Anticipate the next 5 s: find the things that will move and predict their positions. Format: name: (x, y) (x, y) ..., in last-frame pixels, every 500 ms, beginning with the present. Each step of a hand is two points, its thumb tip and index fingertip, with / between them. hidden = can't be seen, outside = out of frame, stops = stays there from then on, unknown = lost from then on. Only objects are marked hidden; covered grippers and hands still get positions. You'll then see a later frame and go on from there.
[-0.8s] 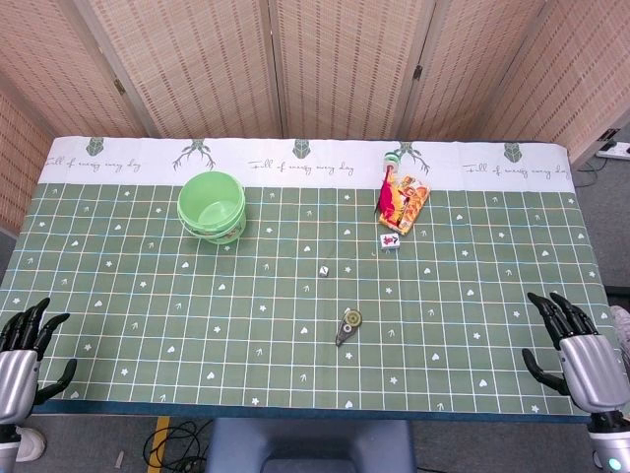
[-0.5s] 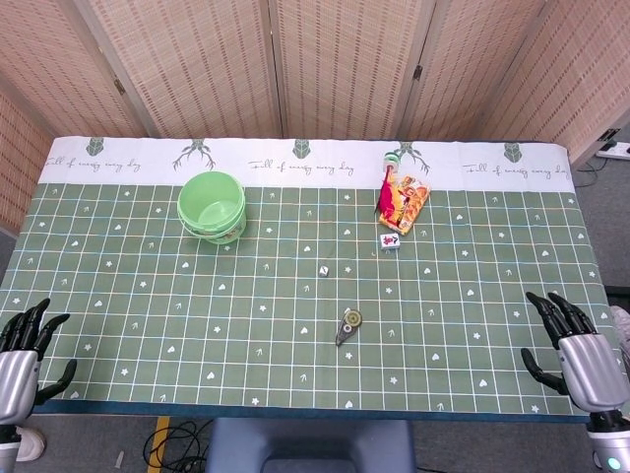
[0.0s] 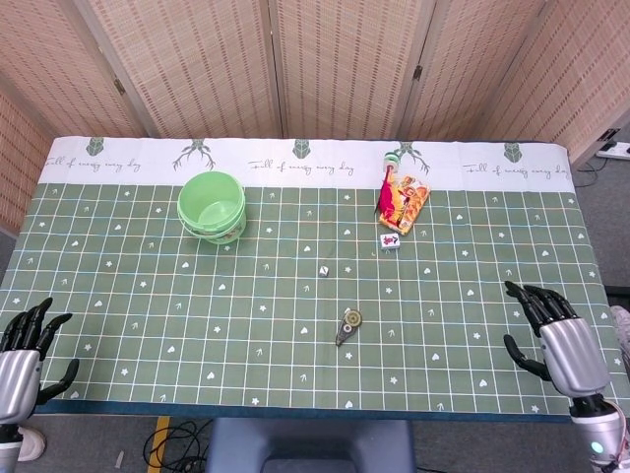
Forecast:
small white die: (324, 271) (324, 271) (324, 271) (324, 271) (324, 271) (324, 271) (324, 271) hidden (389, 270) (367, 265) (310, 246)
left robot hand: (77, 360)/(72, 314) (71, 363)/(66, 318) (60, 366)/(53, 321) (52, 369)/(45, 324) (47, 371)/(38, 327) (42, 373)/(33, 329) (40, 374)/(30, 330) (45, 372)/(35, 328) (58, 368)/(51, 323) (66, 366)/(60, 321) (63, 366)/(56, 321)
right robot hand: (506, 335)/(505, 282) (428, 305)/(414, 257) (373, 286)/(358, 247) (340, 279)/(326, 247) (329, 279)/(318, 252) (325, 277)/(316, 256) (326, 277)/(319, 259) (347, 278)/(340, 257) (389, 276)/(384, 258) (400, 262)/(399, 223) (426, 261)/(422, 209)

